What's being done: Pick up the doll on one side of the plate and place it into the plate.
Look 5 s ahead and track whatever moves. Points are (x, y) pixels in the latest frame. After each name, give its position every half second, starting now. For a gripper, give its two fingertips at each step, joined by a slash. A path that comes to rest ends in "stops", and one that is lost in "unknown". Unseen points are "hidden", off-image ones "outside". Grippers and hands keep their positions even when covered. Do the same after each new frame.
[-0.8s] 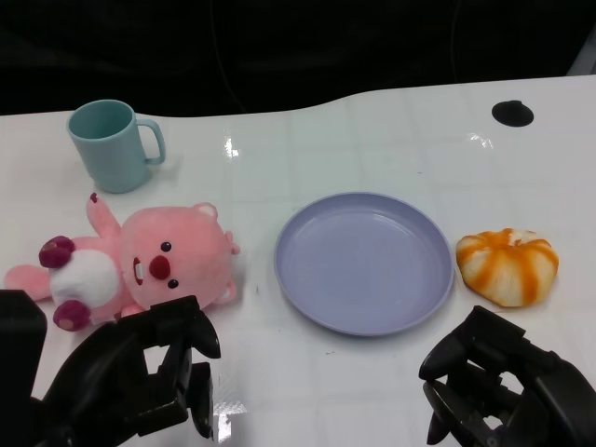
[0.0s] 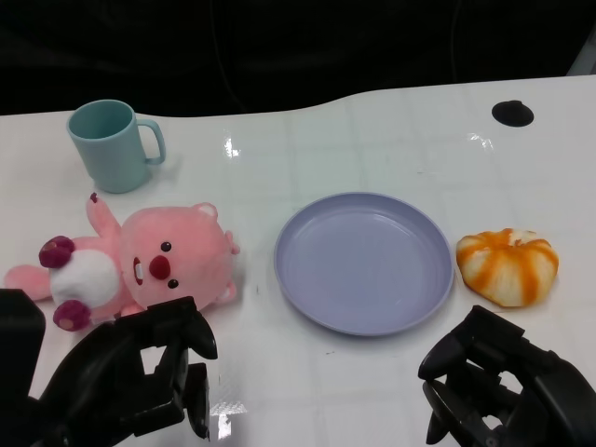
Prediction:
pink plush doll: (133, 266) (133, 266) (133, 266) (133, 266) (133, 266) (133, 266) (133, 266) (134, 255) (136, 252) (146, 258) (161, 228)
left gripper: (204, 438)/(214, 358) (209, 422)/(216, 342) (194, 335)/(215, 277) (178, 294)/(189, 211) (157, 301)/(158, 191) (129, 300)/(135, 192) (108, 303)/(115, 211) (104, 284)/(114, 224) (108, 282)/(119, 230) (114, 287)/(126, 233) (132, 262)/(143, 202)

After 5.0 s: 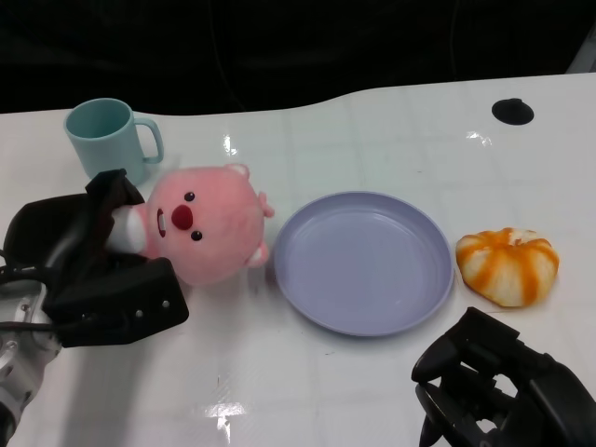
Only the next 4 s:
pink plush doll: (161, 228) (245, 209) (332, 209) (353, 220) (357, 241) (353, 250) stops
left gripper: (132, 262)/(143, 202) (213, 242)/(224, 179) (302, 237)/(314, 177) (319, 244)/(331, 189) (321, 262)/(334, 190) (315, 261)/(329, 174) (291, 261)/(314, 189) (257, 273)/(292, 230) (223, 284)/(269, 271)

